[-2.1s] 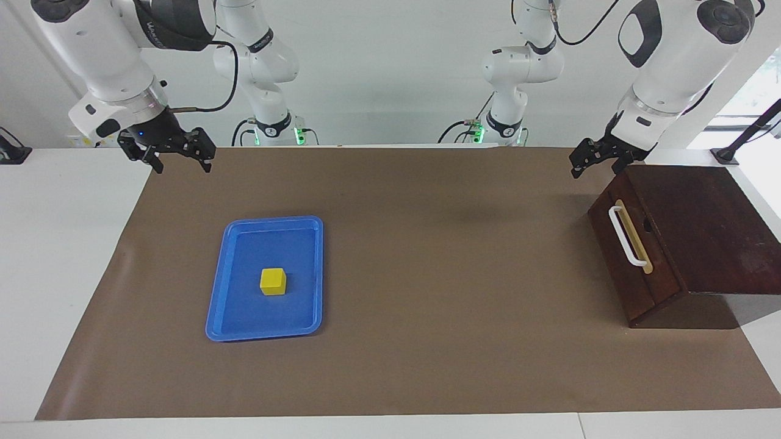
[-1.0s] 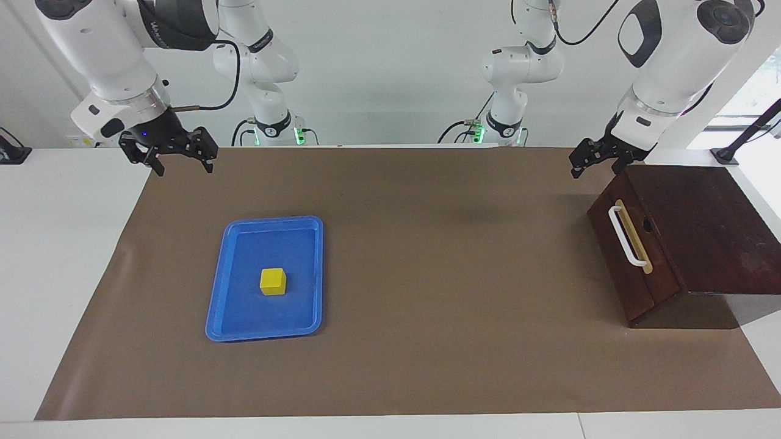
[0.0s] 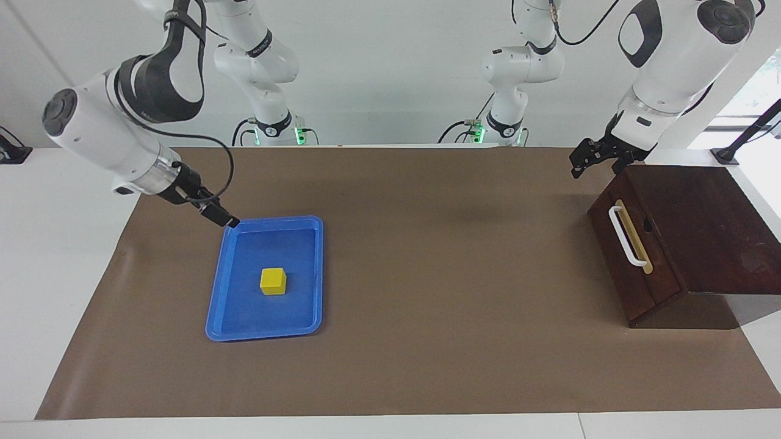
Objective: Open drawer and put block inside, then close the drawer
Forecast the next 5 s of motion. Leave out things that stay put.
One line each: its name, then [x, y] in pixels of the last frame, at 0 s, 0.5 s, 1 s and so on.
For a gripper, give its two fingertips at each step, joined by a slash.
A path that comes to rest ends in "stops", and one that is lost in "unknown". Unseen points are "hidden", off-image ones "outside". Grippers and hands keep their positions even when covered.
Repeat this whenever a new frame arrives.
yellow block: [273, 282] [273, 282] [273, 282] [273, 282] [273, 282] [273, 282] [273, 282] [273, 282] [297, 278] [354, 259] [411, 238]
robot's left gripper: [577, 175]/[615, 170] [577, 175]/[615, 170] [577, 175]/[615, 170] [577, 175]/[615, 170] [577, 175]/[615, 170] [577, 175]/[615, 170] [577, 175]/[615, 170] [577, 175]/[615, 170] [581, 185]/[620, 179] [589, 227]/[631, 219] [590, 247]/[632, 242]
robot's right gripper: [219, 207]/[237, 228] [250, 242]/[252, 273] [255, 256]/[254, 289] [262, 264]/[260, 297] [272, 264]/[270, 296] [271, 265]/[269, 297] [270, 266]/[268, 297] [274, 273]/[273, 291] [282, 275]/[281, 294] [364, 241]/[368, 261] [419, 226]/[421, 245]

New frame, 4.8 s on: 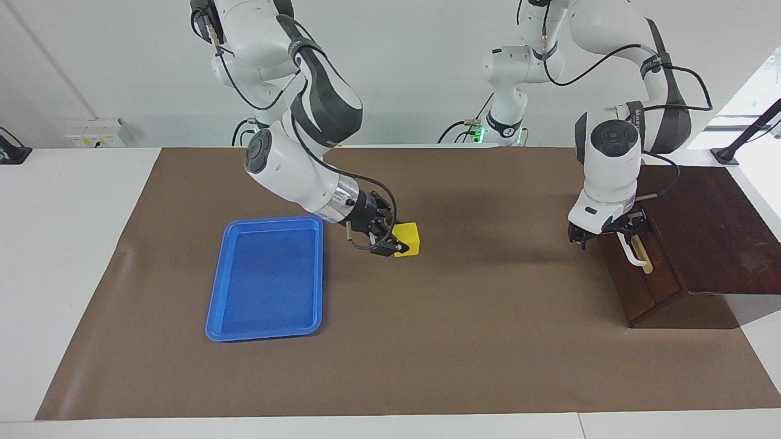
yellow block: [406, 239] [422, 236] [421, 235] [422, 227] [422, 223] [422, 223] [426, 221] stops
wooden drawer with white handle: [677, 239] [677, 239] [658, 240] [626, 239] [619, 239] stops
robot's left gripper: [588, 247]/[629, 241] [593, 250]/[634, 245] [576, 258]/[615, 249] [533, 258]/[570, 251] [529, 250]/[564, 239] [505, 241]/[524, 216] [467, 248]/[460, 216] [448, 242]/[439, 210] [446, 242]/[434, 213] [440, 237]/[433, 219] [442, 239]/[435, 220]
robot's right gripper: [407, 229]/[410, 248] [421, 225]/[423, 245] [420, 226]/[421, 246] [419, 218]/[421, 238] [419, 214]/[422, 234] [419, 214]/[422, 234] [423, 211]/[426, 231] [424, 210]/[427, 230] [425, 209]/[429, 229] [425, 210]/[428, 230] [422, 202]/[428, 234]

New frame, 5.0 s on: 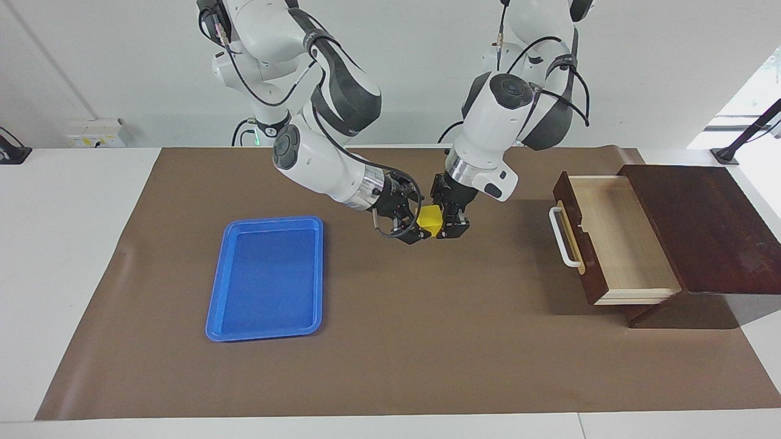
yellow block: [431, 220] [455, 220] [562, 219] [604, 222] [600, 227] [597, 229] [600, 229] hidden hidden hidden hidden
wooden drawer with white handle: [619, 239] [619, 239] [619, 239] [619, 239] [619, 239] [619, 239] [620, 239] [644, 239] [670, 240] [676, 239] [676, 239]
robot's left gripper: [442, 239]/[434, 220] [516, 233]/[506, 214] [617, 234]/[605, 215] [613, 241]/[604, 223] [608, 243]/[596, 220] [587, 236]/[579, 205] [568, 247]/[560, 216] [608, 249]/[594, 219] [645, 246]/[627, 217] [635, 246]/[623, 216] [618, 211]/[627, 184]
robot's right gripper: [422, 202]/[428, 234] [410, 208]/[414, 243] [355, 214]/[355, 252] [268, 208]/[287, 233] [188, 188]/[227, 194] [157, 150]/[202, 149] [156, 157]/[200, 155] [154, 158]/[199, 157] [154, 165]/[198, 164] stops

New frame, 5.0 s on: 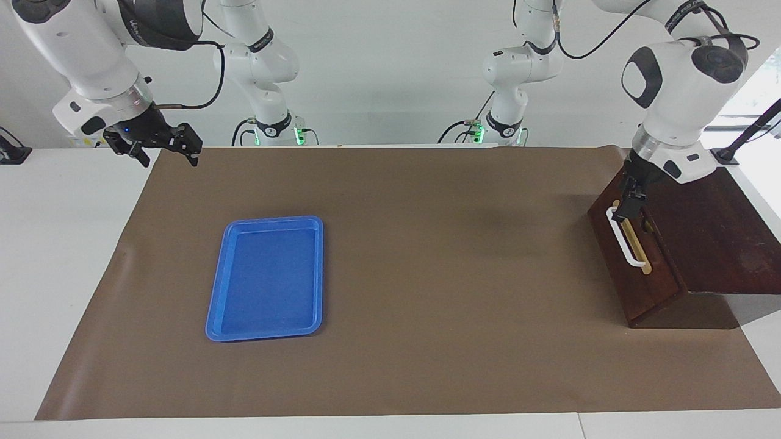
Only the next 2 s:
robot's left gripper: [617, 207]/[629, 181] [597, 179]/[631, 167] [578, 167]/[614, 163] stops

